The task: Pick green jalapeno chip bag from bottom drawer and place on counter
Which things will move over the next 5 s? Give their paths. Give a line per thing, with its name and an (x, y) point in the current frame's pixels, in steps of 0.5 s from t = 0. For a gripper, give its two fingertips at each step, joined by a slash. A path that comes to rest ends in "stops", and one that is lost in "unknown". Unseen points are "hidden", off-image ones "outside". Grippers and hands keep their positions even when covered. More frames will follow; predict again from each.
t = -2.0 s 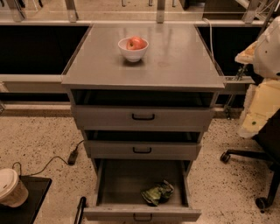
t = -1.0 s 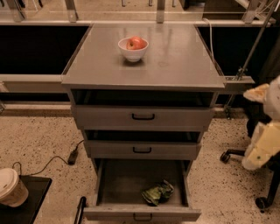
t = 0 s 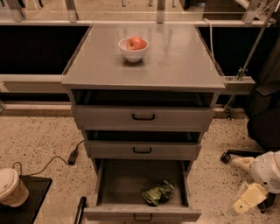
robot gripper with yellow fingers: (232, 211)/(232, 161) (228, 206)/(231, 160) (221, 196)/(229, 156) (211, 182)/(227, 151) (202, 168)/(224, 146) (179, 175)/(207, 148) (149, 185)/(175, 154) (152, 183)/(174, 150) (162, 174)/(173, 140) (162, 177)/(173, 143) (163, 184)/(173, 152)

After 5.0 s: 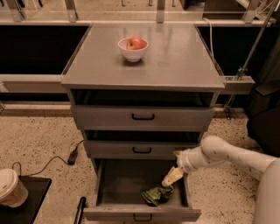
robot gripper with yellow fingers: (163, 184)/(173, 152) (161, 189)/(170, 158) (160, 193)/(169, 161) (159, 198)/(168, 166) (160, 200)/(168, 169) (161, 200)/(170, 170) (162, 199)/(171, 171) (159, 199)/(170, 171) (158, 199)/(169, 171) (156, 203)/(164, 175) (155, 202)/(161, 178)

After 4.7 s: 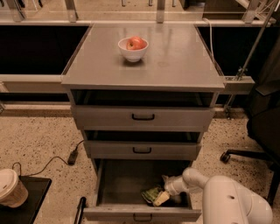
green jalapeno chip bag: (158, 193) (157, 192) (156, 192) (156, 189) (158, 183) (160, 174) (162, 164) (164, 159) (169, 158) (174, 155) (176, 150)
robot gripper with yellow fingers: (155, 204)/(162, 176) (155, 201)/(161, 179) (155, 197)/(159, 182) (155, 193)/(158, 182) (157, 186)/(160, 177) (159, 177)/(162, 168) (161, 166)/(165, 158) (164, 161)/(167, 153) (169, 161)/(172, 153) (175, 160)/(177, 151) (178, 155)/(179, 147)

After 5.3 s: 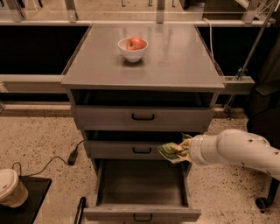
green jalapeno chip bag: (177, 150) (173, 131) (169, 98) (170, 90) (169, 77) (176, 44) (192, 25) (195, 41) (197, 57) (198, 68) (196, 67)
robot gripper with yellow fingers: (178, 155)/(179, 147) (175, 137)/(176, 127) (171, 105)/(172, 92) (172, 97)/(173, 85) (172, 84)/(173, 71) (179, 50)/(179, 37) (195, 29)/(196, 16) (197, 45)/(199, 34) (199, 62)/(202, 51) (200, 73)/(203, 63) (198, 72)/(201, 63)

